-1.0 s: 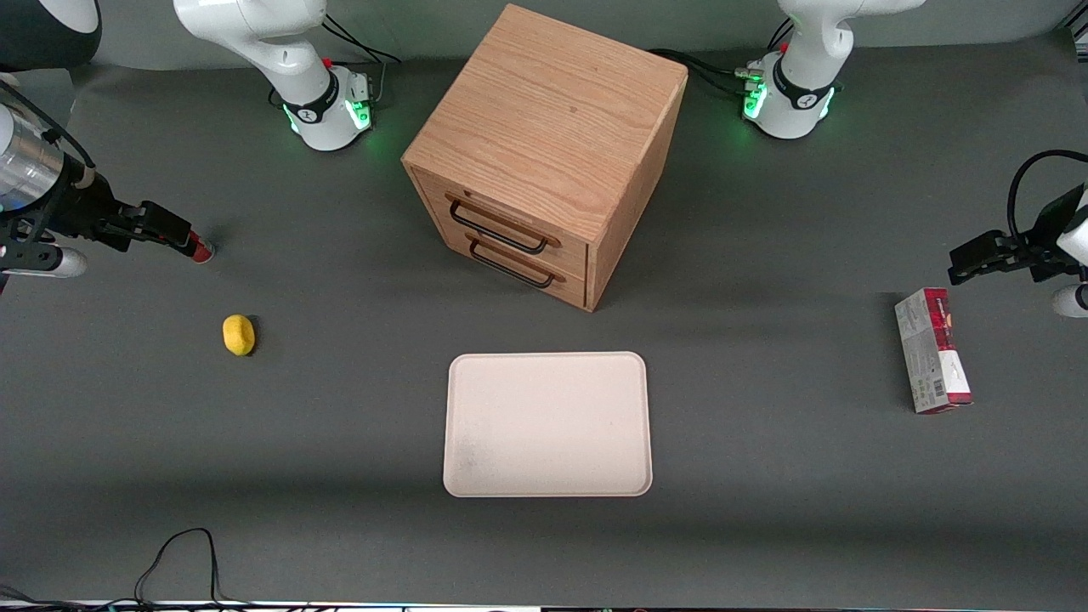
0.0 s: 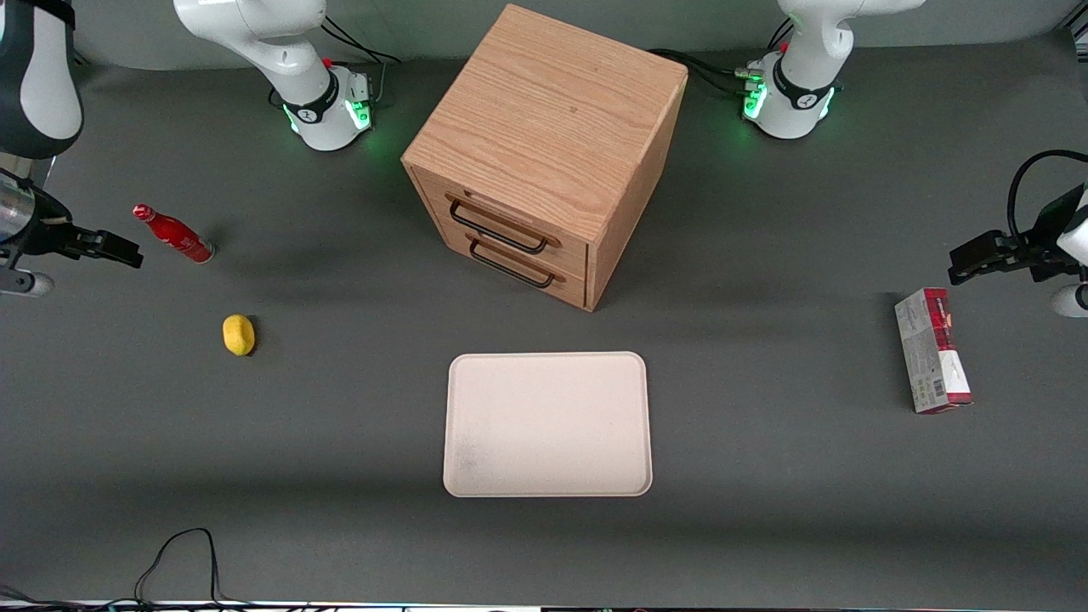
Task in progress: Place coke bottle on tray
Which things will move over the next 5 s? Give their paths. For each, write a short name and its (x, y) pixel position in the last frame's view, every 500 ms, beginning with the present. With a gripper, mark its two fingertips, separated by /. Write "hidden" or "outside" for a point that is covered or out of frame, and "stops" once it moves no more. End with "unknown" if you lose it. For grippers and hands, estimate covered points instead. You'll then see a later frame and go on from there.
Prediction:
red coke bottle: (175, 235) (175, 235) (175, 235) (175, 235) (175, 235) (174, 243) (118, 259) (102, 297) (160, 316) (283, 374) (402, 418)
gripper: (84, 254)/(139, 262) (103, 230)/(145, 233) (123, 221)/(161, 221) (133, 221)/(171, 219) (144, 222)/(169, 221) (147, 228)/(162, 227) (88, 249)/(107, 248) (53, 281)/(73, 283) (112, 299)/(135, 303) (234, 360)/(255, 364) (389, 411)/(409, 416)

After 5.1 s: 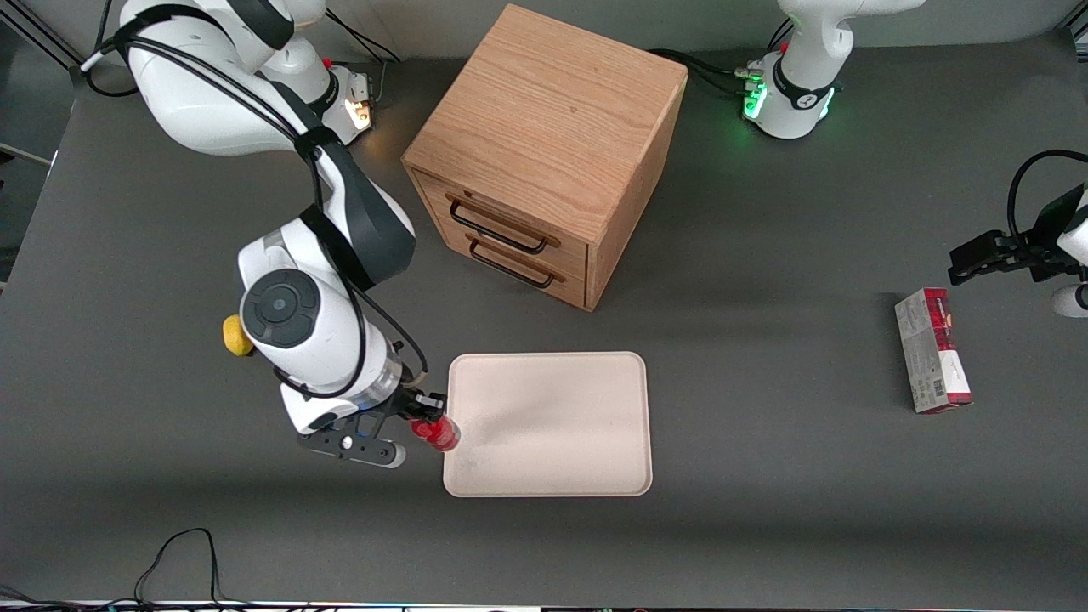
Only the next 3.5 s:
red coke bottle: (435, 430) (447, 447) (451, 449) stops
gripper: (409, 413)/(429, 417) (425, 430)/(443, 433) (439, 439)/(457, 442) (440, 438)/(460, 441) (416, 436)/(468, 446) (337, 404)/(395, 409) (196, 331)/(261, 326) (110, 229)/(172, 226)

